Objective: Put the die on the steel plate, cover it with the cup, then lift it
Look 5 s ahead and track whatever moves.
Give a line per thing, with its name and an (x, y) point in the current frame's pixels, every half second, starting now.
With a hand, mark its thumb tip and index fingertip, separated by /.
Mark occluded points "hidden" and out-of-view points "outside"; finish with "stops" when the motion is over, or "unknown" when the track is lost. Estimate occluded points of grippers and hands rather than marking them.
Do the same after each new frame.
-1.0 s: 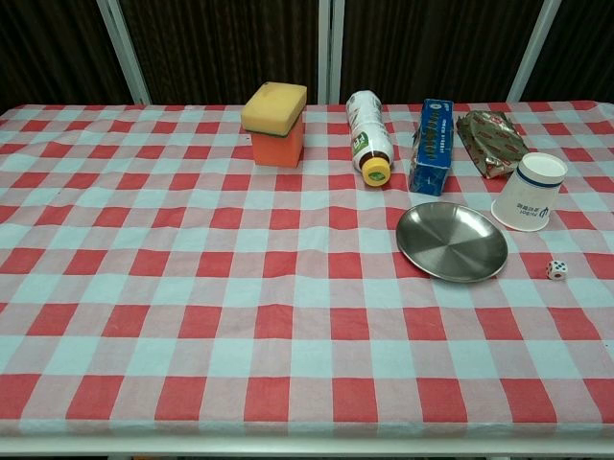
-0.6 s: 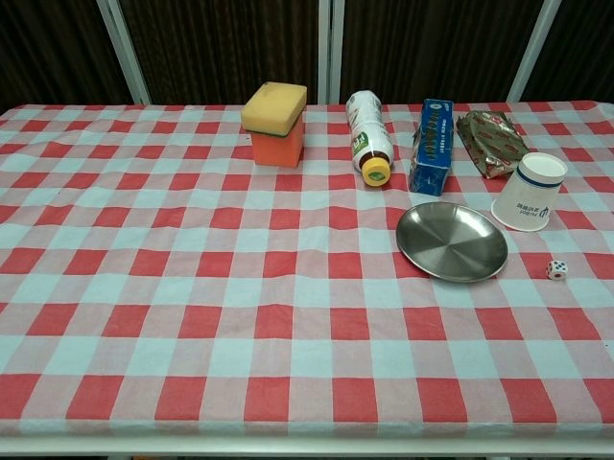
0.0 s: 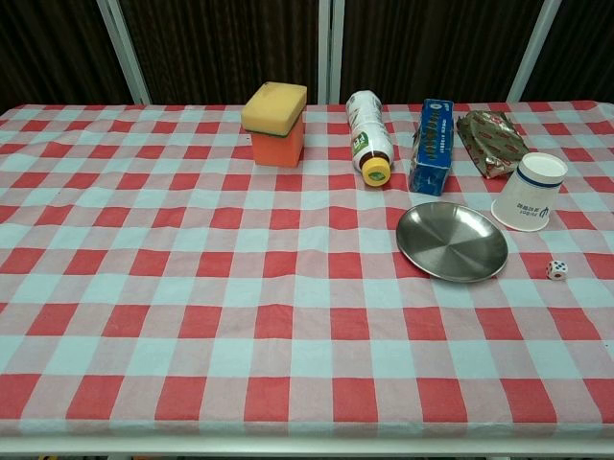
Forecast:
white die: (556, 270) (556, 270) (556, 270) (550, 257) (483, 220) (446, 242) stops
white paper cup: (529, 193) (529, 193) (529, 193) (529, 193) (529, 193) (529, 193) (529, 193) (529, 193) (526, 189) (500, 188) (463, 201)
five-fingered robot hand: outside (592, 274)/(565, 245) (568, 278)/(546, 256) (557, 264)/(541, 249) (488, 226)/(474, 215) (457, 235)/(430, 209) (565, 144)/(539, 71) (582, 177)/(568, 133) (532, 188)/(519, 144) (503, 186)/(485, 160) (468, 202)/(446, 174)

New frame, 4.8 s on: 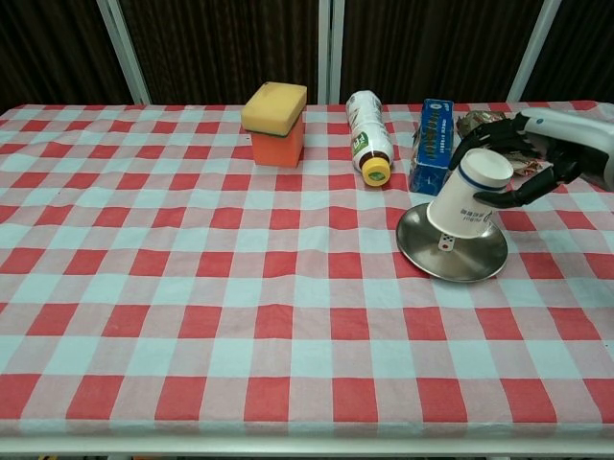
white die: (446, 242) hidden hidden hidden hidden hidden hidden hidden hidden (437, 257) (437, 257)
white paper cup: (469, 195) (454, 210) (445, 217) (443, 218) (444, 222) (448, 218) (453, 219) (455, 219) (450, 221) (455, 203) (493, 183)
round steel plate: (452, 241) (452, 241) (452, 242) (450, 244) (449, 247) (449, 251) stops
five-fingered robot hand: (475, 195)/(451, 168) (457, 211)/(437, 183) (449, 220)/(427, 191) (447, 223)/(424, 194) (448, 227)/(423, 199) (450, 223)/(426, 196) (456, 223)/(431, 197) (458, 224)/(433, 197) (453, 225)/(428, 199) (460, 208)/(433, 181) (493, 186)/(473, 160)

